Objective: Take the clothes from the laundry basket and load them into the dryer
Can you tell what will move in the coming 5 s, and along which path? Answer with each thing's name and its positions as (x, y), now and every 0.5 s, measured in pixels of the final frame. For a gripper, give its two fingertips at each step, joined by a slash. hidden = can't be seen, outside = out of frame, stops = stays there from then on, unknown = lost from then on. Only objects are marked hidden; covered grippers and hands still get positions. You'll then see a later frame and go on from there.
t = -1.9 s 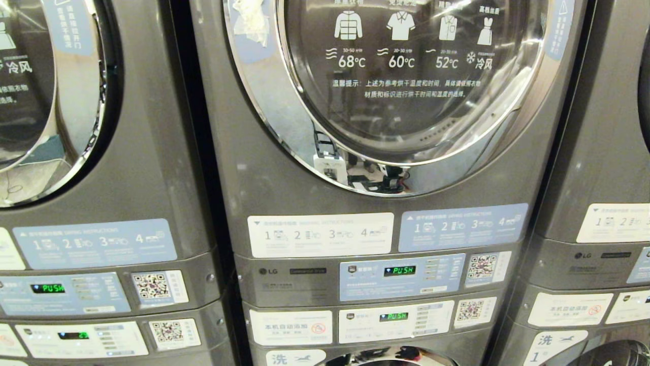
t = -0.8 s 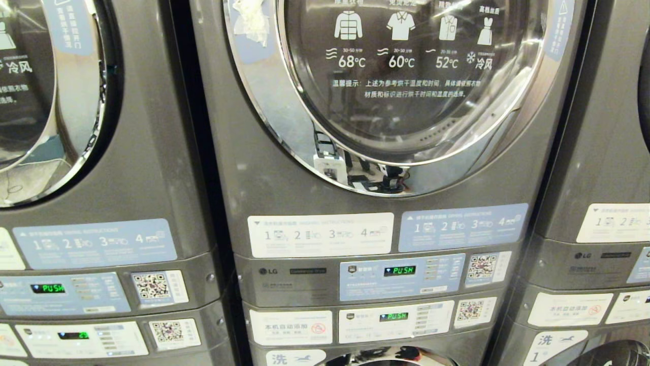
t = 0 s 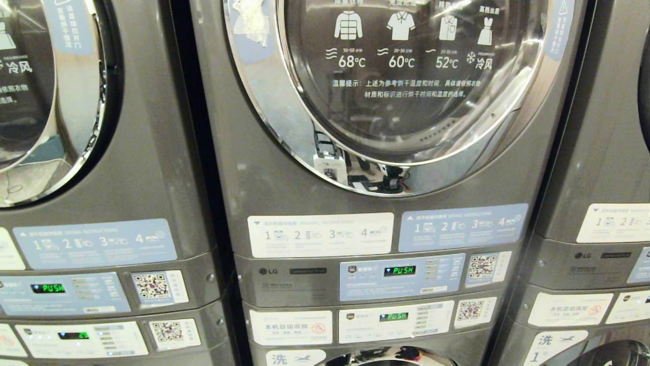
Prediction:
right gripper: outside outside outside (604, 81)/(612, 77) (452, 46)/(469, 38) (357, 56)/(391, 43) (262, 65)/(314, 49) (247, 53)/(301, 44) (243, 66)/(294, 58) (238, 76)/(289, 70) (232, 82)/(284, 77)

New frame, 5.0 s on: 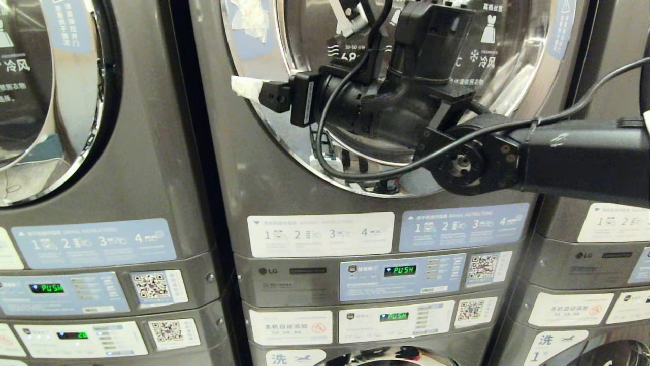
round chrome-rimmed dryer door: (399, 29) (410, 30) (444, 33) (543, 41) (628, 48) (643, 51) (623, 48) (567, 42) (516, 39) (481, 37) (449, 36)
right gripper: (232, 82)/(284, 77) (258, 79)/(326, 70) (406, 60)/(472, 45) outside outside outside outside (613, 67)/(632, 36) (583, 67)/(597, 25) (534, 36)/(545, 9) (500, 2)/(510, 0)

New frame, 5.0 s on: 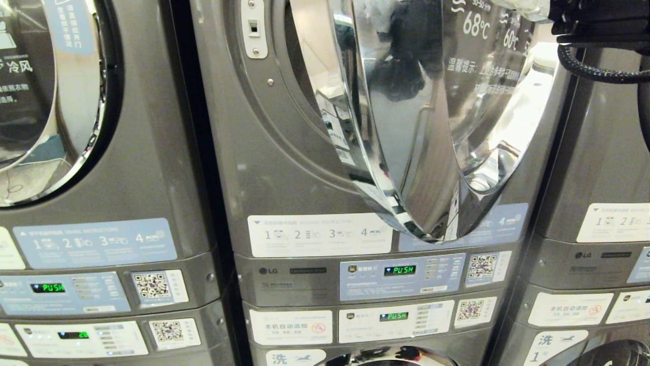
right gripper: (500, 2)/(510, 0) (595, 9)/(610, 8) (626, 139)/(649, 132) (633, 212)/(649, 204) (602, 272)/(637, 258) outside outside outside outside outside outside

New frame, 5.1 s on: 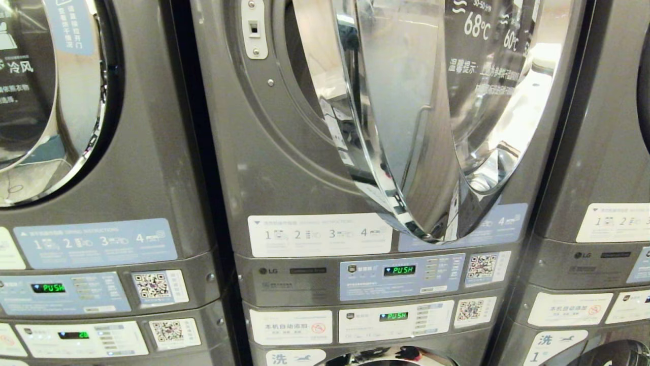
round chrome-rimmed dryer door: (449, 36) (449, 36) (449, 36) (438, 35) (378, 33) (281, 29) (199, 26) (130, 25) (86, 25) (90, 26) (117, 28)

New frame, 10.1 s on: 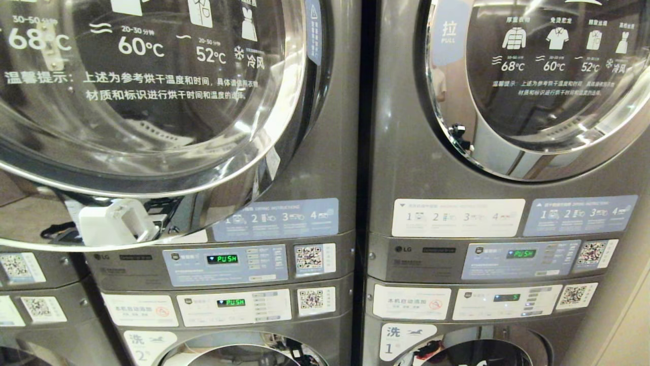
round chrome-rimmed dryer door: (105, 28) (102, 31) (112, 33) (129, 38) (151, 47) (167, 55) (198, 66) (255, 85) (264, 89) (270, 91) (274, 94)

